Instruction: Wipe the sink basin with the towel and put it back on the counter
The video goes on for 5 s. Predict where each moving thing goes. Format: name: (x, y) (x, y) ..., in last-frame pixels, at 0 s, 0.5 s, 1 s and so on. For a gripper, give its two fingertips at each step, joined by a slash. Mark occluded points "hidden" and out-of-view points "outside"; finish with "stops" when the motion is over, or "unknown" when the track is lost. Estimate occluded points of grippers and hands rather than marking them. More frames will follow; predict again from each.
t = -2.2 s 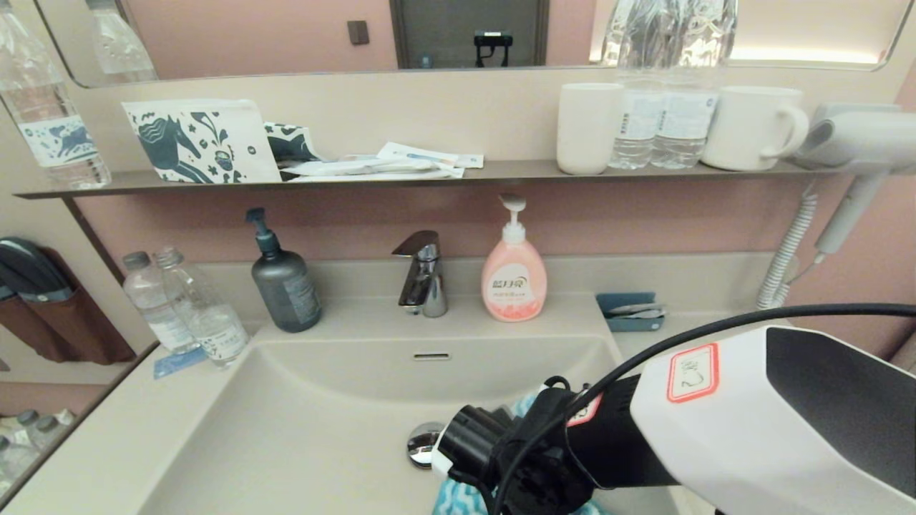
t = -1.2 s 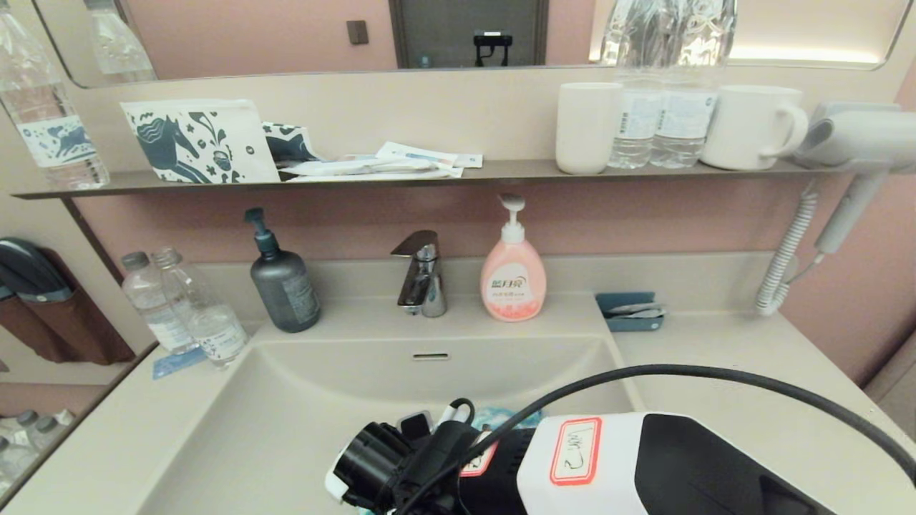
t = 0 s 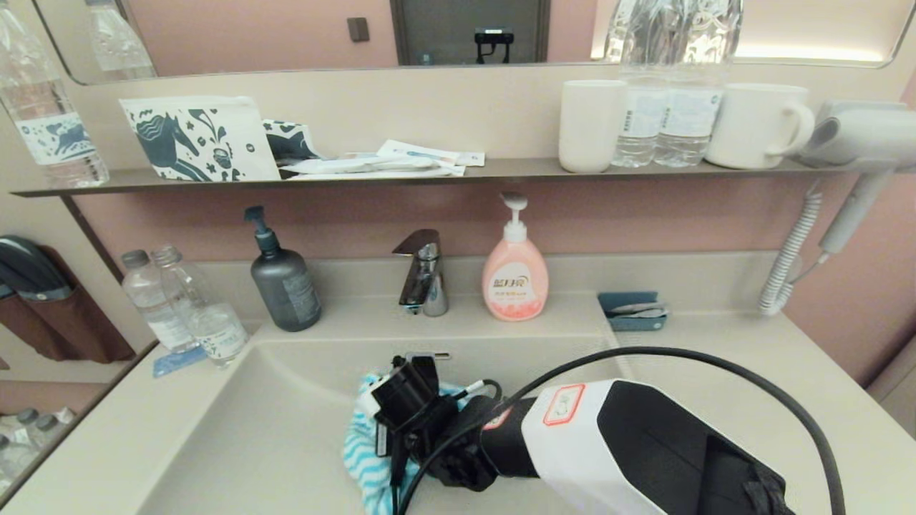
blue and white zigzag towel: (402, 454) (460, 439) (495, 431) hidden hidden hidden (419, 492) (467, 440) (491, 440) (525, 465) (539, 502)
robot's right gripper: (410, 409)/(412, 409) (455, 388)/(458, 388) (505, 402)/(507, 402) (514, 472)/(517, 472) (464, 504)/(467, 504) (417, 495)/(420, 495) (412, 438)/(415, 438) (462, 393)/(465, 393) (485, 401)/(488, 402) (524, 454)/(527, 454) (523, 510)/(526, 509)

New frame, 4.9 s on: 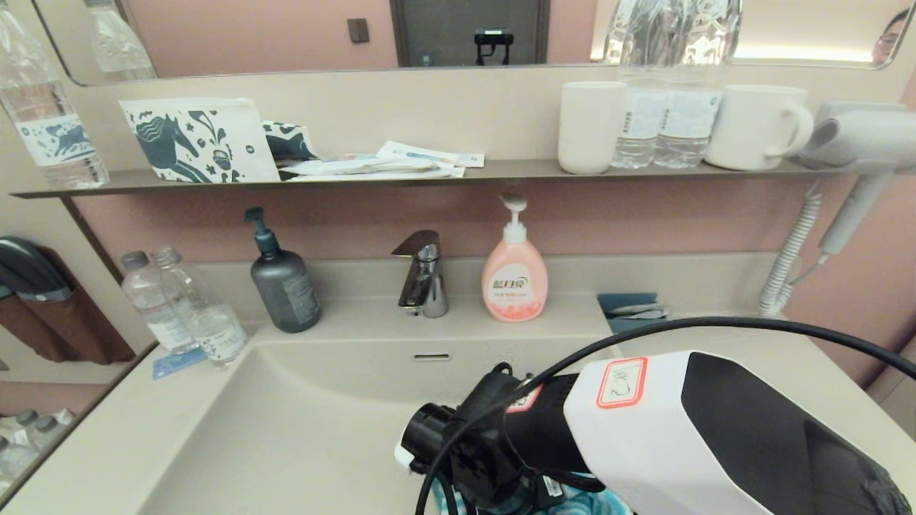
blue and white zigzag towel: (534, 501) (570, 514) (618, 479) (721, 435) (809, 413) (825, 370) (802, 359) (769, 365) (738, 383) (715, 414) (717, 435)
robot's right gripper: (522, 507)/(525, 506) (547, 499)/(550, 498) (594, 441)/(598, 440) (691, 385)/(695, 385) (801, 353)/(807, 353) (845, 315)/(851, 316) (781, 298)/(784, 299) (749, 313)/(752, 313) (722, 355)/(724, 355) (667, 425)/(670, 424) (699, 478)/(702, 477)

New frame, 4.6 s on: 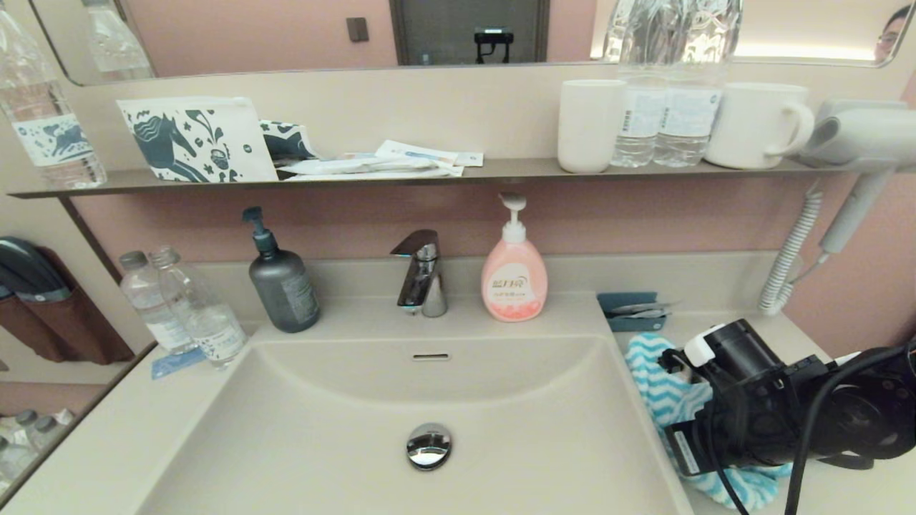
blue and white zigzag towel: (711, 421) (718, 438) (739, 437) (759, 436) (765, 455) (766, 457) (773, 417) (784, 420) (778, 451) (761, 463) (766, 442)
robot's right gripper: (669, 443)/(671, 442) (709, 487)/(711, 486) (750, 465)/(753, 465) (770, 491)/(774, 491) outside outside (753, 442)/(756, 442) (763, 451)/(766, 451) outside outside (752, 463)/(755, 463)

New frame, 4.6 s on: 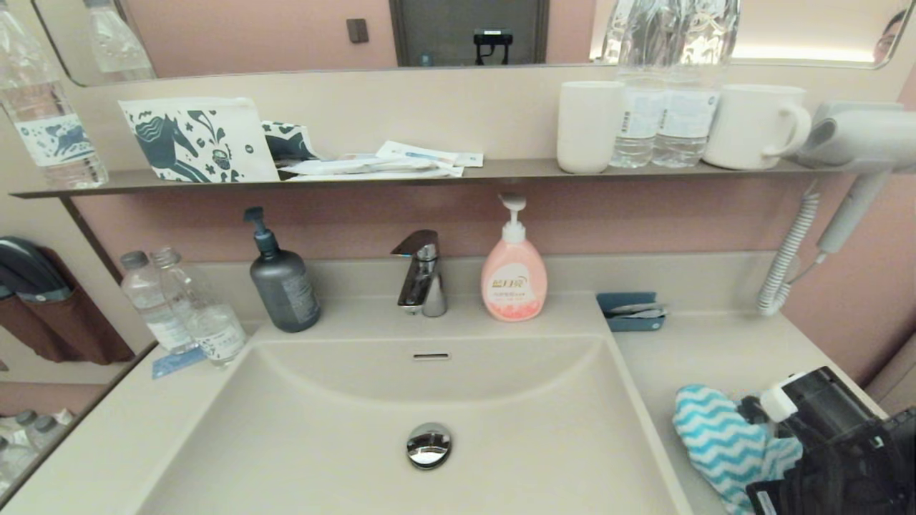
blue and white zigzag towel: (757, 465) (768, 436) (780, 407) (784, 388) (776, 391) (768, 393) (767, 399) stops
robot's right gripper: (757, 513)/(761, 513) (755, 450)/(758, 451) (747, 398)/(750, 398) (722, 365)/(724, 365) (707, 375)/(716, 375) (708, 377)/(756, 376) (746, 369)/(819, 366) (778, 345)/(868, 344) (818, 348)/(852, 348) (896, 371)/(898, 371) outside

